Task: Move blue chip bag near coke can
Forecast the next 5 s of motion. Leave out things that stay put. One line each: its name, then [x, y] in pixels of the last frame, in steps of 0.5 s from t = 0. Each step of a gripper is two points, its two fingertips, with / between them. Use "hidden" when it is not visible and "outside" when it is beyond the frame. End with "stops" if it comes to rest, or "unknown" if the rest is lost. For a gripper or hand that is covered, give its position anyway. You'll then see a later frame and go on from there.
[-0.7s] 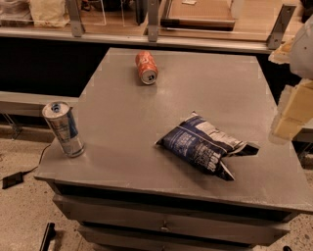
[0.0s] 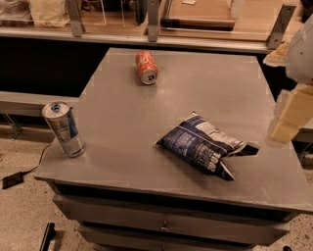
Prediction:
blue chip bag: [203, 146] [203, 146] [203, 146] [200, 146] [198, 146] [198, 145] [201, 142] [206, 132] [222, 103] [231, 78] [224, 69]
robot gripper: [264, 61]/[273, 144] [233, 95]/[260, 174] [218, 114]/[251, 189] [217, 128]/[237, 173] [220, 136]/[229, 161] [224, 137]/[228, 154] [227, 133]/[230, 149] [234, 125]/[235, 140] [250, 99]/[249, 113] [259, 75]/[257, 89] [250, 65]/[247, 77]

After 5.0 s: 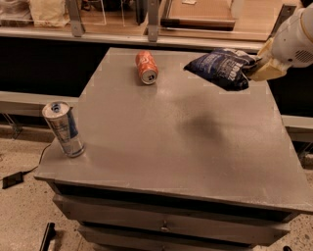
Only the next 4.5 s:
blue chip bag: [224, 69] [221, 57] [220, 48] [216, 45] [207, 51] [198, 58] [186, 60] [185, 64] [183, 67] [182, 70]
robot gripper: [250, 65]/[247, 77] [244, 55]/[242, 64] [239, 47]/[237, 55] [233, 45]/[231, 53] [223, 51]/[221, 58] [212, 57]/[211, 65] [200, 59]/[199, 66] [198, 58]/[196, 74] [197, 57]/[193, 83] [196, 57]/[191, 88]

